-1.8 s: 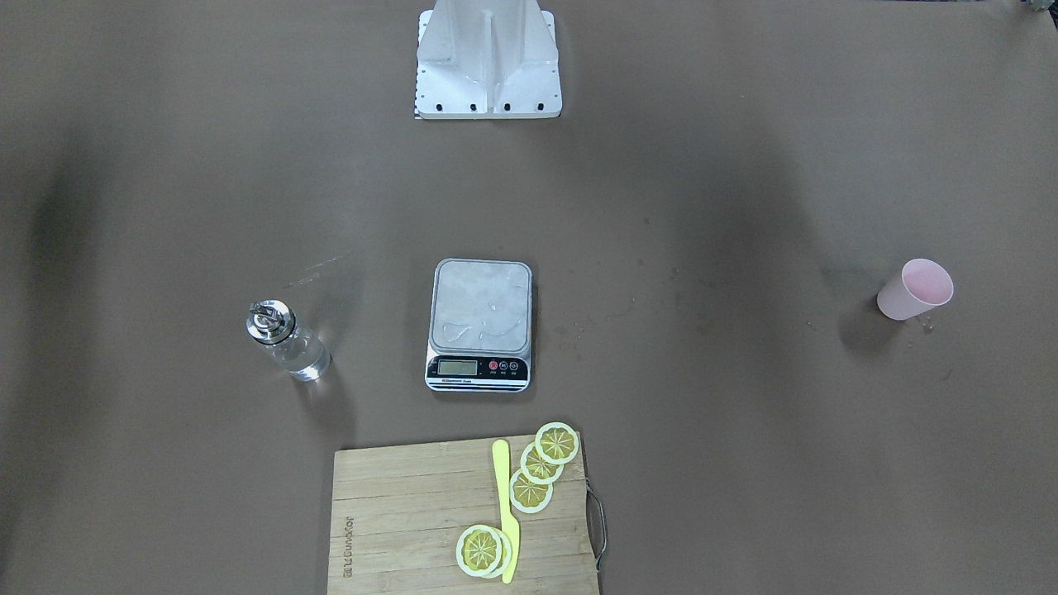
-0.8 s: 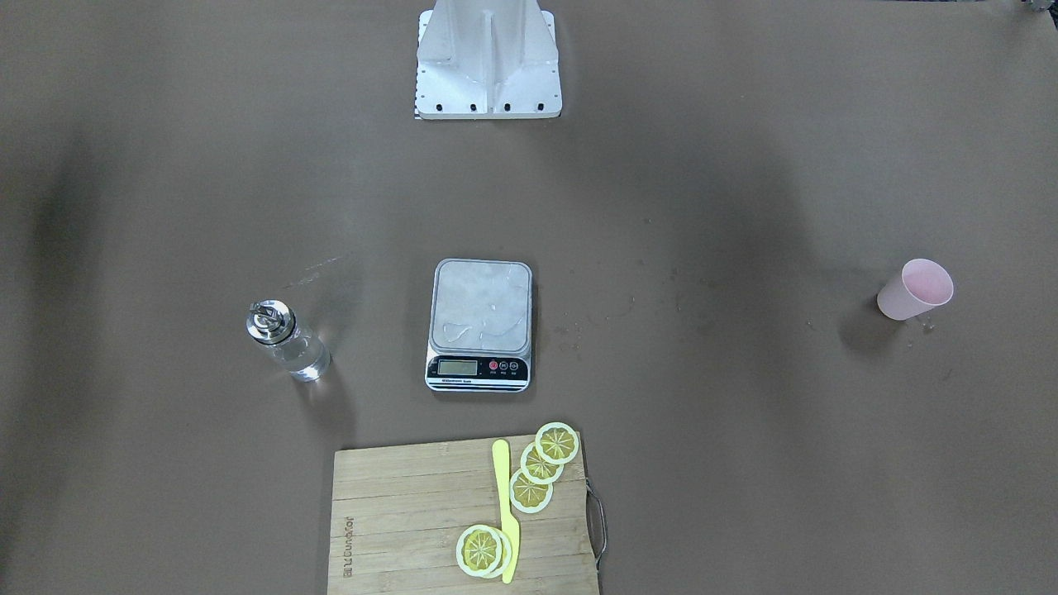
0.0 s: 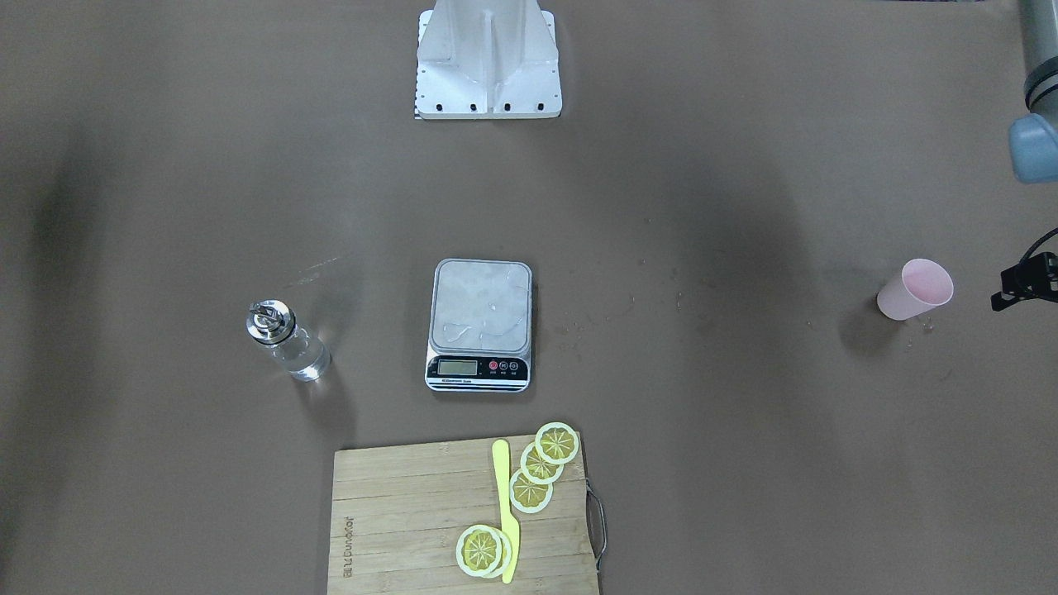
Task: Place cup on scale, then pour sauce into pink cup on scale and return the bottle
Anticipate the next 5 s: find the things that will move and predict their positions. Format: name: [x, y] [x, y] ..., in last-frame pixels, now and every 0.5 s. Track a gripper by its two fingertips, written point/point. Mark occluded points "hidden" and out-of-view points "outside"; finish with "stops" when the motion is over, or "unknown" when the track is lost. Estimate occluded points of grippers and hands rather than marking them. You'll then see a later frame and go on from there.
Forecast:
pink plastic cup: [914, 289] [914, 289] [914, 289] [914, 289] [914, 289] [914, 289] [907, 289] [886, 288] [859, 287] [743, 271] [626, 256]
robot's left gripper: outside/[995, 304] [1050, 326]/[987, 309] [1035, 315]/[975, 297] [992, 313]/[935, 295] [981, 304]/[926, 287] [972, 303]/[922, 287] [953, 301]/[928, 293] [931, 300]/[930, 300] [892, 294]/[891, 294] [766, 275]/[764, 275] [633, 251]/[631, 251]

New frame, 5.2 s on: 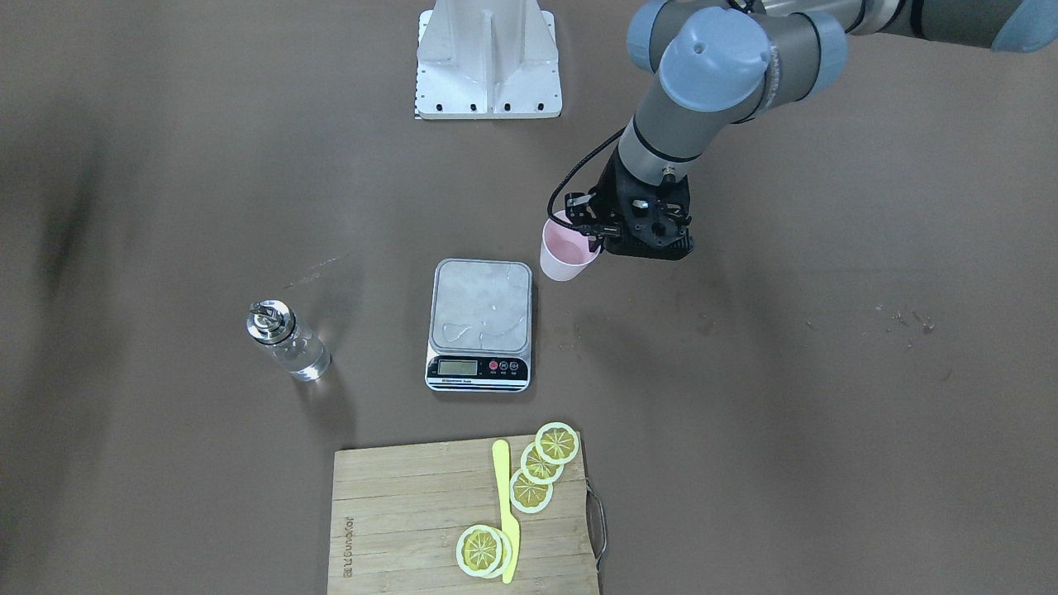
pink plastic cup: [569, 248] [537, 258] [510, 267] [498, 275] [486, 283] stops
robot's left gripper: [595, 247]/[593, 247] [550, 259]/[548, 259] [539, 274]/[537, 274] [520, 281]/[519, 280] [505, 279]/[503, 279] [505, 287]/[503, 287] [507, 287]/[504, 287] [528, 286]/[482, 284] [531, 284]/[477, 282] [552, 281]/[487, 277] [647, 298]/[581, 289]
robot's right gripper: outside [52, 287]/outside [124, 294]/[58, 341] [189, 295]/[130, 345] [212, 302]/[153, 351] [229, 302]/[171, 352] [240, 299]/[184, 348] [240, 297]/[185, 345] [253, 293]/[199, 340] [257, 291]/[206, 338] [280, 292]/[231, 337]

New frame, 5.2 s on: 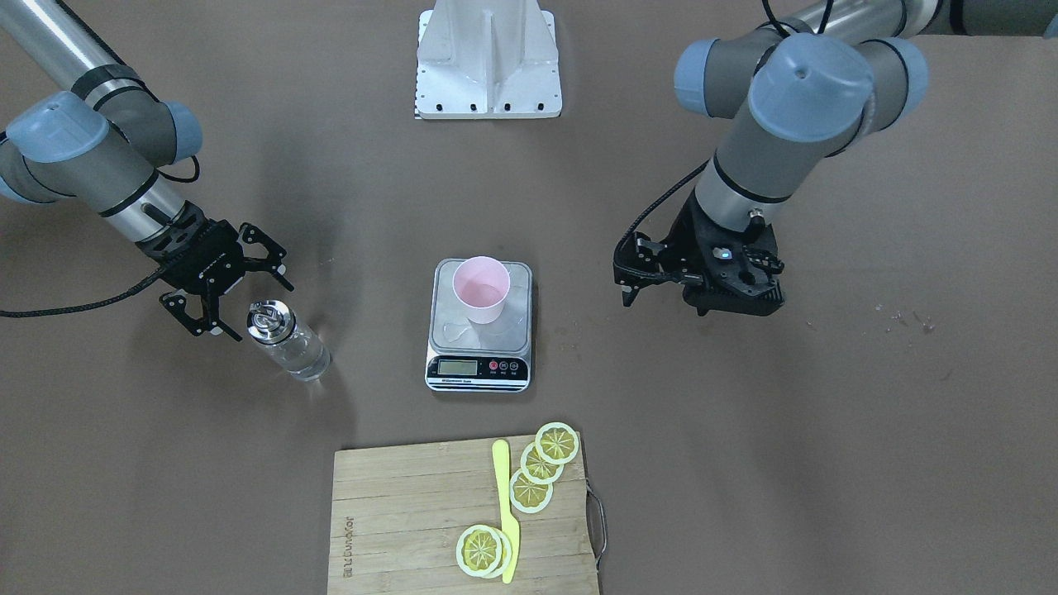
robot's left gripper: [694, 309]/[626, 299] [781, 326]/[711, 313] [836, 332]/[762, 318] [861, 328]/[787, 314] [866, 328]/[792, 313] [867, 328]/[793, 314] [867, 328]/[793, 314] [870, 327]/[796, 313] [919, 323]/[843, 307] [985, 319]/[906, 303] [1031, 308]/[960, 291]
robot's right gripper: [288, 292]/[240, 337] [296, 294]/[248, 339] [299, 299]/[250, 344] [297, 305]/[246, 350] [304, 308]/[253, 352] [314, 312]/[264, 356] [319, 315]/[269, 359] [321, 324]/[279, 359] stops

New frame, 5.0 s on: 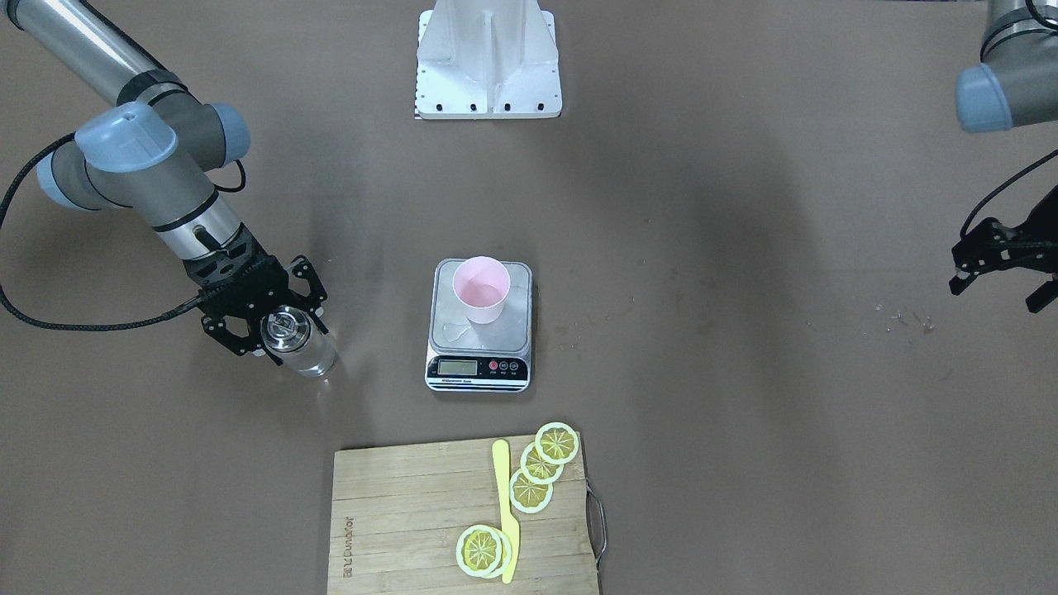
clear glass bottle with metal spout: [299, 340] [305, 319] [316, 304] [330, 291] [345, 280] [368, 300] [368, 310] [366, 319] [366, 320] [364, 318] [357, 319]
robot's left gripper: [1028, 308]/[956, 291] outside/[1004, 294] outside/[1044, 297] outside/[1051, 292] outside outside outside outside outside stops
robot's right gripper: [322, 333]/[282, 361] [327, 312]/[283, 339] [337, 298]/[292, 321] [343, 283]/[300, 303] [359, 277]/[320, 296] [382, 293]/[346, 311] [381, 310]/[348, 327] [375, 318]/[343, 334] [376, 315]/[349, 329] [372, 314]/[347, 326] [364, 317]/[341, 327]

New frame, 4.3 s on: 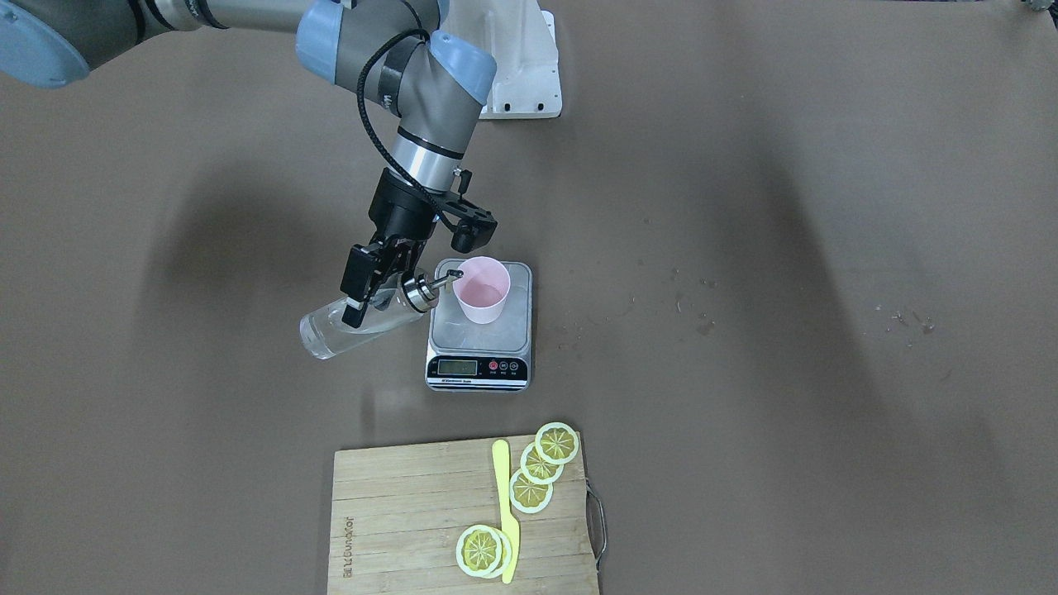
clear glass bottle with metal spout: [367, 317] [361, 318] [354, 319] [348, 321] [349, 317] stops
robot's right gripper: [375, 313]/[350, 326] [368, 315]/[344, 326] [357, 319]/[335, 328] [351, 321]/[332, 327] [354, 317]/[338, 322] [355, 315]/[341, 318] [355, 311]/[344, 313] [351, 311]/[342, 312] stops

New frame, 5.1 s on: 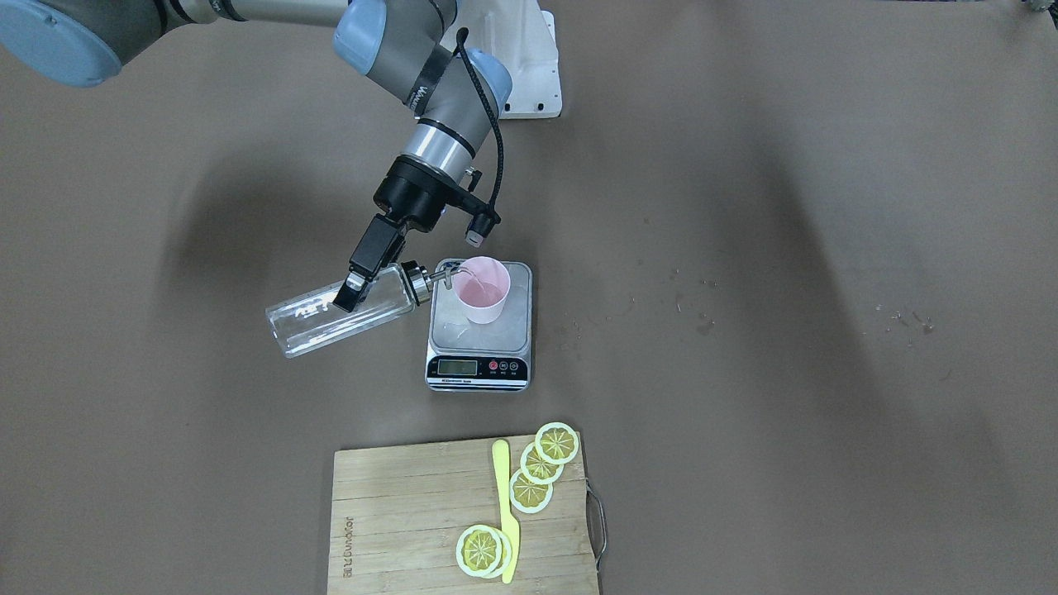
clear glass bottle with metal spout: [347, 311] [319, 347] [290, 384] [208, 403] [131, 409] [112, 401] [96, 393] [126, 388] [156, 383] [170, 383] [183, 382]
robot's right gripper: [346, 314]/[339, 312] [359, 336]/[335, 339] [322, 381]/[276, 398] [231, 400]/[173, 424] [162, 407]/[103, 429] [148, 403]/[91, 424] [129, 386]/[75, 406] [137, 375]/[85, 395] [187, 378]/[137, 399] [201, 380]/[151, 400] [215, 377]/[165, 398]

